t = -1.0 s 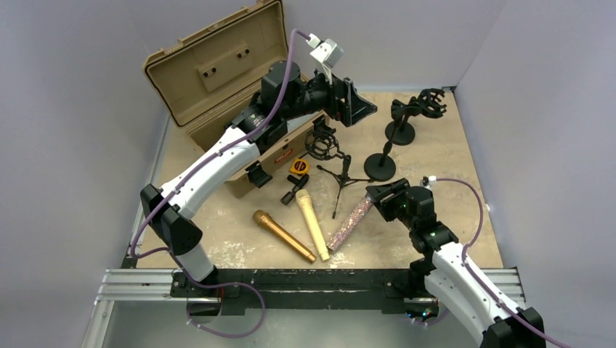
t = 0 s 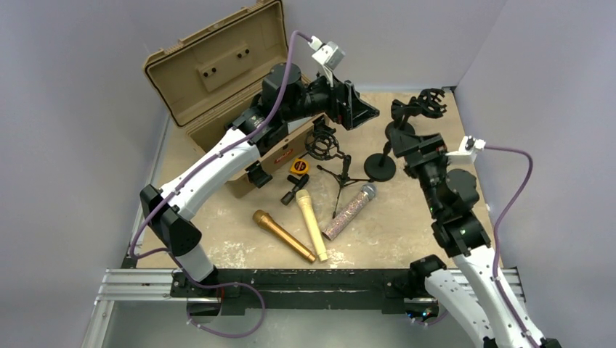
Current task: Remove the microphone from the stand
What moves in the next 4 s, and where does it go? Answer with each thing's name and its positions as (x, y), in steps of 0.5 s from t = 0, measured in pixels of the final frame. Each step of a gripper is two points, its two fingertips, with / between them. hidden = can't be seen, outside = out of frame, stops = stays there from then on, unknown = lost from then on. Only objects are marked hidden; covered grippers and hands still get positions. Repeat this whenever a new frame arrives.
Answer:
robot's left gripper: (360, 95)/(378, 111) (363, 96)/(381, 119) (363, 97)/(381, 120) (363, 96)/(380, 120) (356, 93)/(374, 118) (355, 92)/(373, 118) (351, 88)/(371, 112) (253, 61)/(289, 76) (192, 91)/(233, 96)
robot's right gripper: (390, 129)/(401, 145) (401, 106)/(416, 124) (404, 101)/(420, 117) (402, 108)/(415, 123) (402, 107)/(412, 123) (397, 126)/(406, 139) (405, 117)/(424, 134) (420, 79)/(451, 83) (426, 73)/(462, 63)

